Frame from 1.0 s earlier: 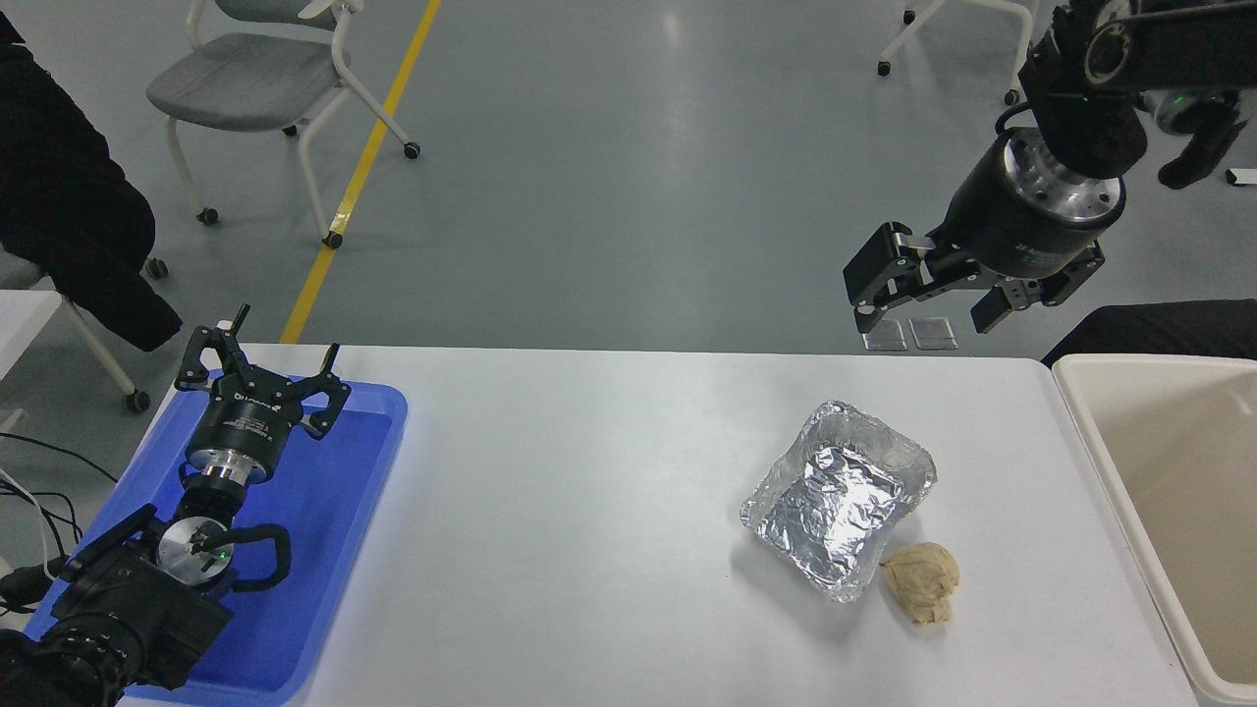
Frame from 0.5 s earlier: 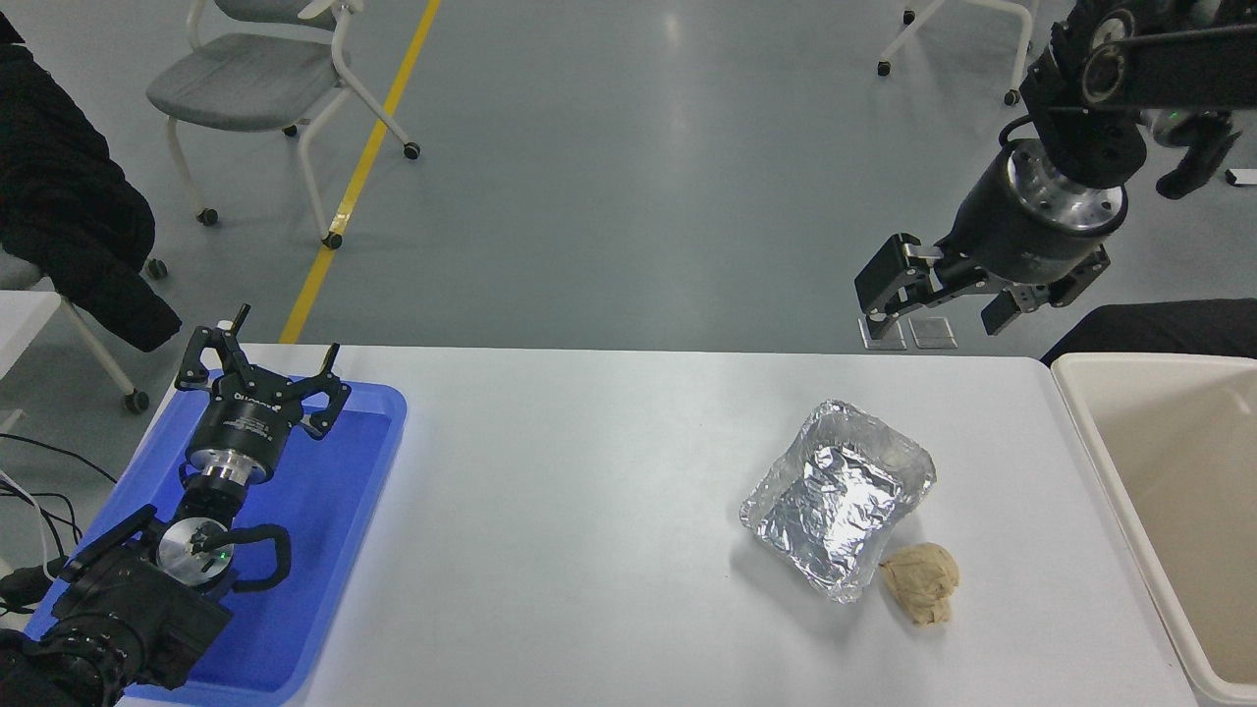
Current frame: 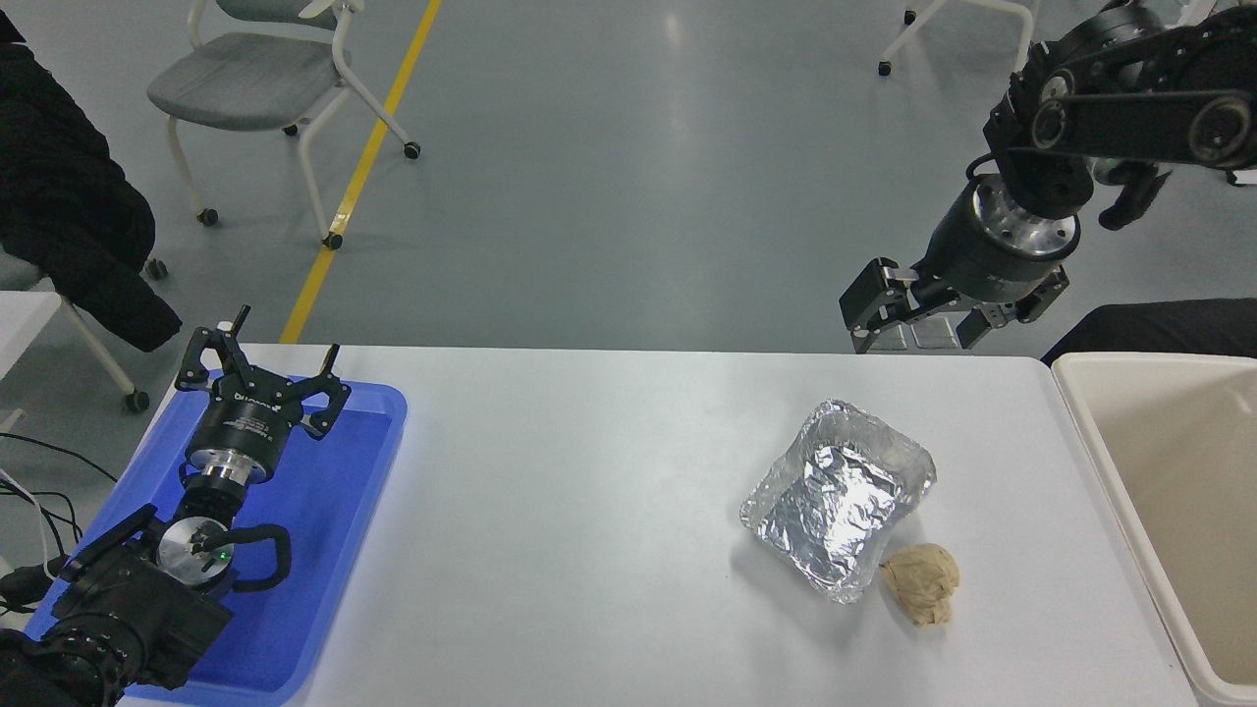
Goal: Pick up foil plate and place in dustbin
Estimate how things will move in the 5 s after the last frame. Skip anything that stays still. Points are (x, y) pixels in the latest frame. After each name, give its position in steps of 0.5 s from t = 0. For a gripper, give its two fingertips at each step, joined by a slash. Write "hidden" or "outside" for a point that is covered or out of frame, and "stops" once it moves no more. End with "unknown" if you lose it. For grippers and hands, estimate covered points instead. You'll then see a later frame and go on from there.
crumpled aluminium foil tray: (839, 499) (839, 499) (839, 499) (839, 506) (837, 522) (838, 478) (905, 385) (997, 337) (1152, 346) (1230, 411) (1224, 483)
crumpled brown paper ball: (921, 581) (921, 581) (921, 581) (922, 581) (937, 578) (982, 570) (968, 589) stops
robot's right gripper: (867, 346)/(963, 343) (881, 403)/(966, 406) (881, 484)/(958, 496) (884, 516)/(921, 523) (890, 515)/(890, 515) (878, 447)/(878, 447) (959, 324)/(959, 324) (1033, 276)/(1033, 276) (1253, 270)/(1253, 270) outside outside

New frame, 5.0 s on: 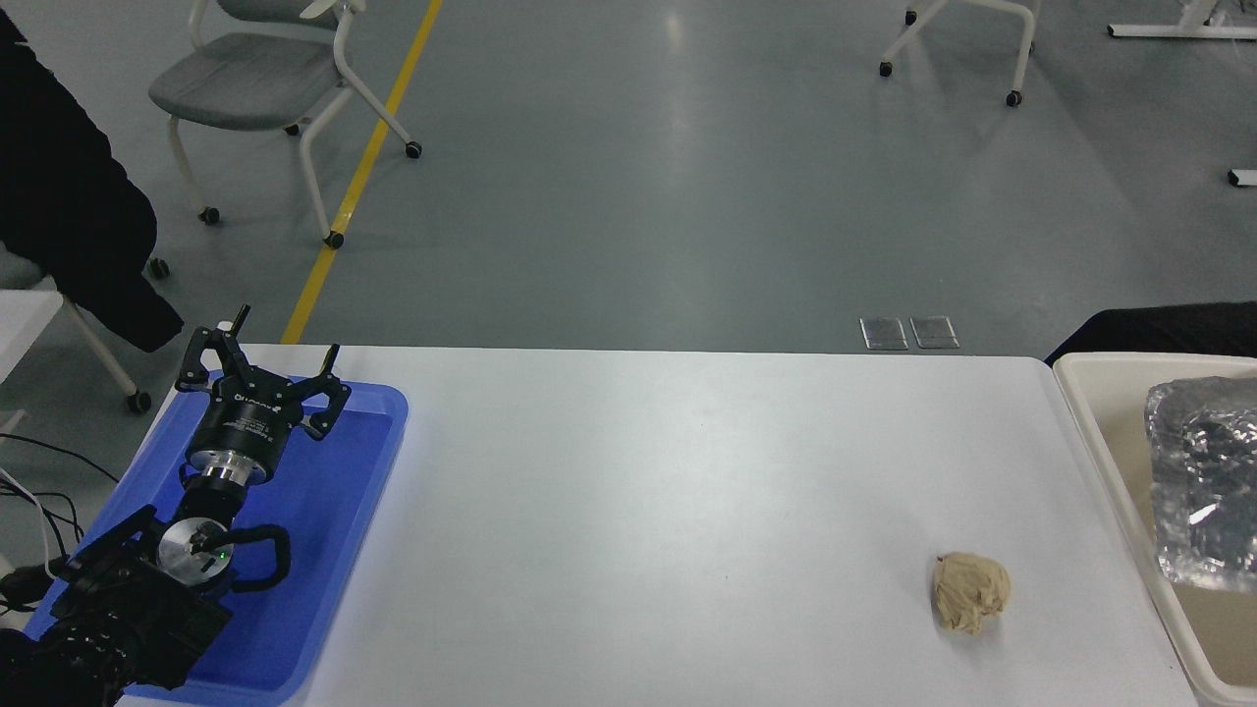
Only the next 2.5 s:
robot's right gripper: outside (1248, 467)/outside (1184, 397)/outside (1007, 382)/(1102, 374) (876, 414)/(974, 402) unknown

